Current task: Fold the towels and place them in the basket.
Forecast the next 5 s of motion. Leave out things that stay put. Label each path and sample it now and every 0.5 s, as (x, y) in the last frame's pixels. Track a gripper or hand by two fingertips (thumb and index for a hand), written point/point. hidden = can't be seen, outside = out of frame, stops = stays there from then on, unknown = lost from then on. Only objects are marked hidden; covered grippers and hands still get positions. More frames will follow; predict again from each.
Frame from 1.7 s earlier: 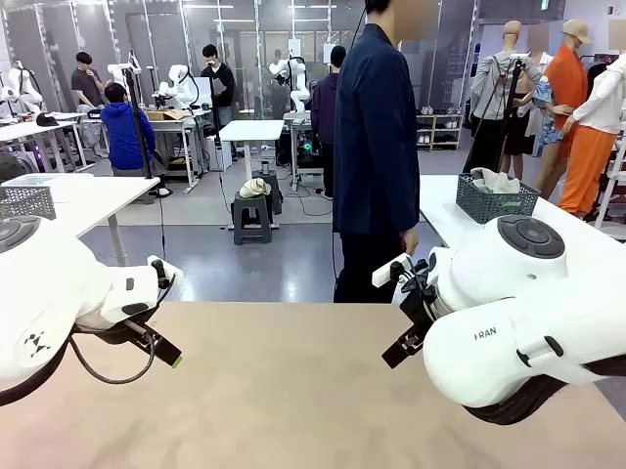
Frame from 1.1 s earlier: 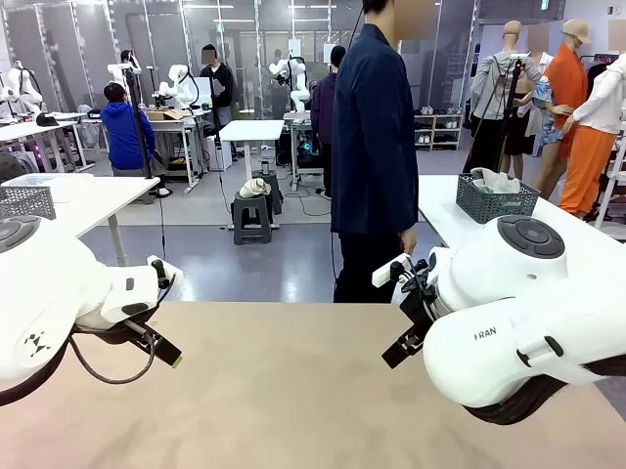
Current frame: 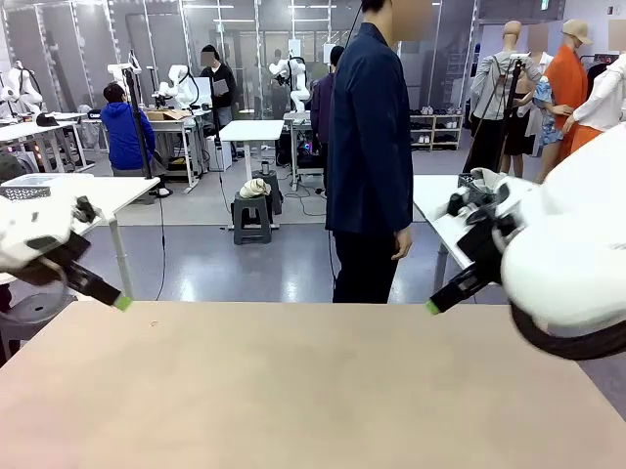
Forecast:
gray perforated basket: (497, 199) (497, 199) (497, 199) (497, 199) (497, 199) (497, 199) (497, 199) (497, 199) (497, 199) (489, 197) (457, 187)
gray towel: (495, 184) (495, 184) (495, 184) (495, 184) (495, 184) (495, 184) (495, 184) (495, 184) (495, 184) (488, 182) (459, 173)
hand on the left: (405, 254)/(393, 259) (404, 250)/(393, 254) (402, 245)/(391, 249) (401, 242)/(388, 246) (409, 244)/(395, 248) (424, 241)/(408, 247) (448, 223)/(433, 231) (481, 213)/(473, 223) (505, 202)/(503, 213) (495, 191)/(494, 204) (469, 180)/(467, 191)
hand on the right: outside outside outside outside outside outside outside outside (469, 167)/(478, 168) (458, 165)/(466, 168) outside
robot's left gripper: (126, 307)/(99, 289) (65, 244)/(41, 228) outside outside outside outside outside outside outside stops
robot's right gripper: (466, 286)/(432, 308) (549, 247)/(510, 275) (602, 214)/(560, 249) outside/(590, 208) (622, 172)/(584, 210) outside/(611, 148) outside outside/(619, 100) stops

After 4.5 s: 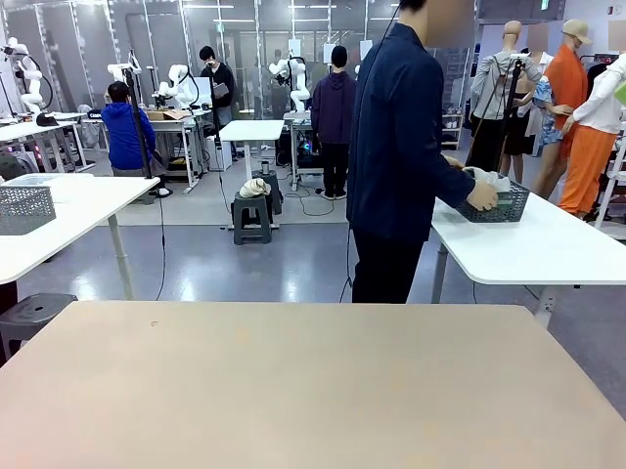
gray perforated basket: (489, 197) (457, 187) (486, 131) (487, 126) (490, 122) (487, 120) (480, 138) (469, 173) (476, 212) (516, 224) (550, 230)
green towel: hidden hidden hidden hidden hidden (477, 143) (468, 167) (466, 177) stops
green towel: hidden hidden hidden hidden (475, 175) (470, 187) (471, 189) hidden (471, 190) stops
gray towel: (488, 182) (459, 173) (471, 120) (468, 149) (447, 175) (440, 182) (436, 182) (435, 183) (435, 183) (435, 183) hidden
hand on the left: (495, 191)/(494, 204) (469, 180)/(467, 191) (491, 129)/(490, 141) (493, 120)/(498, 127) (495, 115)/(500, 122) (491, 113)/(497, 120) (481, 132)/(485, 140) (459, 168)/(463, 177) (409, 225)/(407, 235) (372, 257)/(364, 265) (398, 251)/(391, 259)
hand on the right: (458, 165)/(466, 168) outside (457, 117)/(462, 121) (457, 116)/(463, 119) (458, 115)/(464, 118) (457, 113)/(463, 116) (460, 122)/(466, 125) (465, 149)/(466, 154) (477, 182)/(470, 192) (509, 192)/(502, 203) (541, 195)/(534, 208)

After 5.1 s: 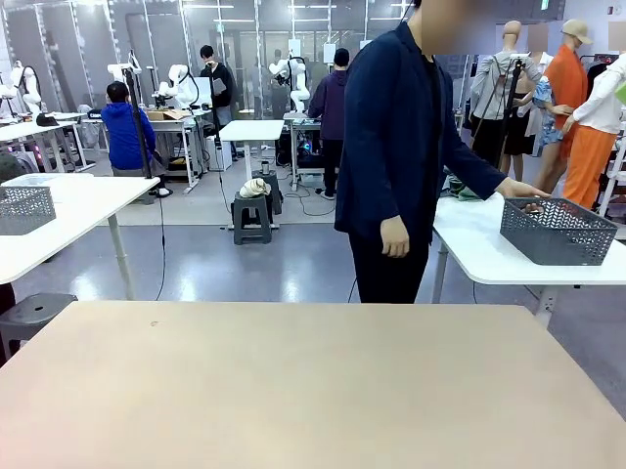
green towel: (468, 178) (468, 178) (468, 178) (468, 178) (468, 178) (468, 176) (472, 164) (441, 174) (347, 233) (296, 261) (282, 261)
hand on the left: (406, 249)/(399, 257) (411, 255)/(400, 264) (413, 268)/(395, 276) (404, 276)/(388, 282) (404, 258)/(391, 264) (403, 231)/(392, 237) (385, 234)/(372, 238) (416, 187)/(410, 197) (346, 206)/(339, 222) (268, 229)/(262, 240) (234, 232)/(232, 242)
hand on the right: (548, 195)/(540, 209) (500, 201)/(499, 210) (452, 203)/(451, 212) (430, 183)/(426, 191) (428, 168)/(425, 176) (443, 155)/(441, 164) (469, 136)/(467, 146) (439, 134)/(433, 145) (370, 193)/(368, 204) (324, 216)/(332, 225) (321, 218)/(327, 229)
bystander's hand: outside outside outside outside outside (37, 174)/(48, 175) (53, 187)/(62, 185) (53, 187)/(62, 185) outside outside outside

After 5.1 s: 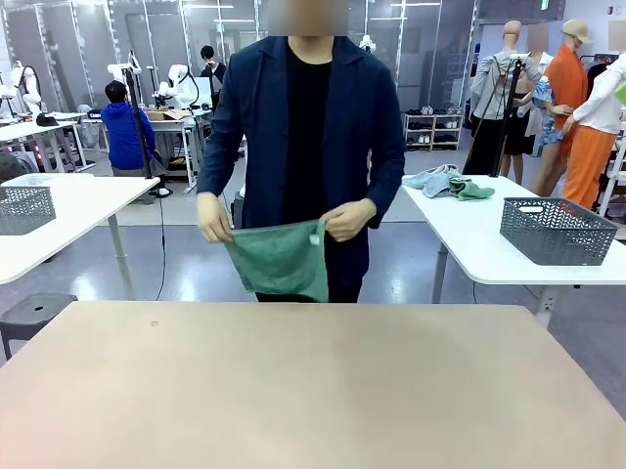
green towel: (281, 260) (282, 330) (284, 401) (287, 384) (282, 381) stops
hand on the left: (230, 232)/(229, 241) (228, 278)/(225, 293) (226, 323)/(221, 345) (230, 316)/(226, 336) (231, 308)/(226, 324) (234, 292)/(229, 300) (267, 292)/(260, 299) (300, 292)/(292, 298) outside outside outside
hand on the right: (322, 218)/(328, 230) (345, 271)/(352, 279) (369, 323)/(377, 328) (361, 320)/(369, 320) (362, 308)/(371, 310) (375, 267)/(380, 273) outside outside (437, 174)/(437, 183) outside outside
robot's left gripper: outside outside outside outside outside outside (21, 183)/(42, 153) (98, 307)/(126, 265) (92, 367)/(123, 322) (96, 369)/(125, 323) (116, 375)/(144, 329)
robot's right gripper: outside/(617, 101) outside/(617, 101) outside/(617, 101) outside/(617, 101) outside/(617, 101) outside/(610, 105) (488, 151)/(481, 189) (406, 281)/(408, 329) (408, 361)/(418, 412) (409, 364)/(418, 416) (397, 370)/(405, 423)

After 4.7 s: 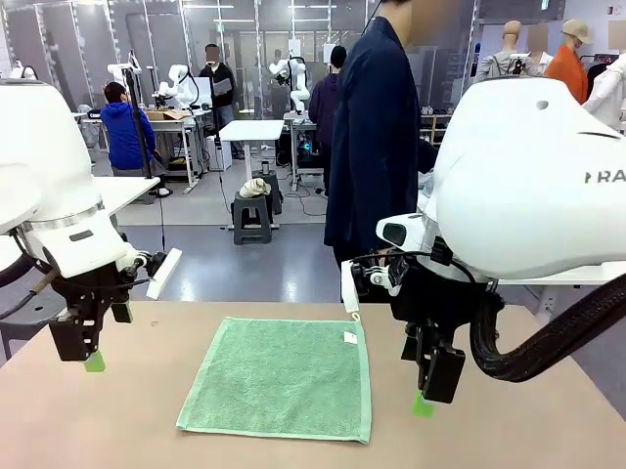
gray towel: (435, 183) hidden hidden (434, 183) (433, 177) (435, 166) (450, 172) (457, 178) (461, 195) (480, 180) (487, 193)
hand on the left: outside outside outside (440, 186)/(433, 196) (442, 161)/(435, 173) (448, 123)/(444, 135) (464, 123)/(462, 134) (477, 131)/(475, 142) (479, 159)/(471, 170) (515, 148)/(510, 159) (490, 177)/(483, 188)
hand on the right: outside outside (455, 151)/(457, 158) (452, 156)/(452, 163) (444, 166)/(446, 172) outside outside outside outside (481, 129)/(479, 137) (457, 154)/(456, 162)
robot's left gripper: (96, 369)/(126, 324) (138, 386)/(163, 340) (165, 424)/(186, 376) (165, 453)/(188, 404) (165, 457)/(188, 409) (169, 451)/(190, 405) (175, 450)/(195, 405) (174, 456)/(194, 412) (176, 455)/(193, 417) (178, 451)/(192, 418) (183, 442)/(191, 423)
robot's right gripper: (409, 364)/(418, 416) (382, 380)/(388, 432) (370, 407)/(372, 459) (367, 429)/outside (370, 426)/outside (369, 425)/outside (364, 422)/outside (362, 421)/outside (362, 423)/(361, 467) (362, 428)/(361, 467) (361, 436)/(360, 459)

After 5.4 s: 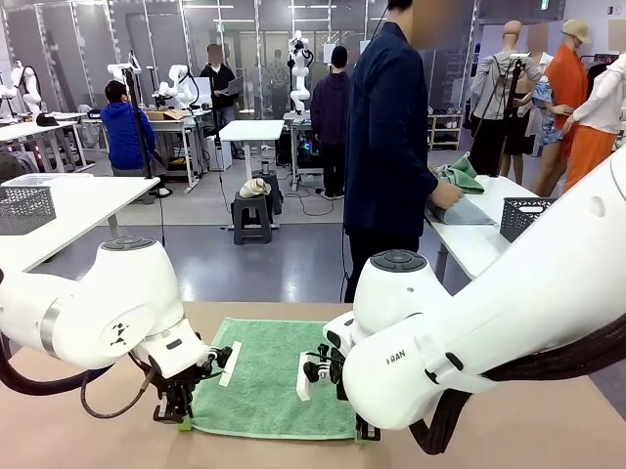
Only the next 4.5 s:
green towel: (281, 379) (281, 379) (281, 379) (281, 375) (280, 367) (283, 357) (285, 343) (287, 331) stops
hand on the left: (461, 193)/(452, 205) (489, 191)/(483, 201) (493, 204)/(485, 214) (473, 207)/(469, 218) (453, 198)/(449, 210) outside outside outside outside outside
hand on the right: (434, 172)/(436, 179) outside outside outside (446, 178)/(454, 182) (459, 180)/(472, 181) outside outside outside outside
robot's left gripper: (188, 428)/(189, 427) (187, 428)/(189, 424) (187, 427)/(188, 424) (189, 409)/(190, 405) (187, 386)/(188, 383) (196, 355)/(196, 351) (207, 310)/(208, 308) (218, 292)/(218, 290) (222, 289)/(222, 287) (222, 295)/(222, 293)
robot's right gripper: (360, 438)/(360, 444) (360, 438)/(360, 442) (360, 438)/(360, 441) (352, 428)/(352, 431) (347, 402)/(347, 405) (357, 365)/(357, 368) (362, 324)/(362, 327) (363, 304)/(363, 307) (363, 299)/(363, 301) (362, 306)/(362, 308)

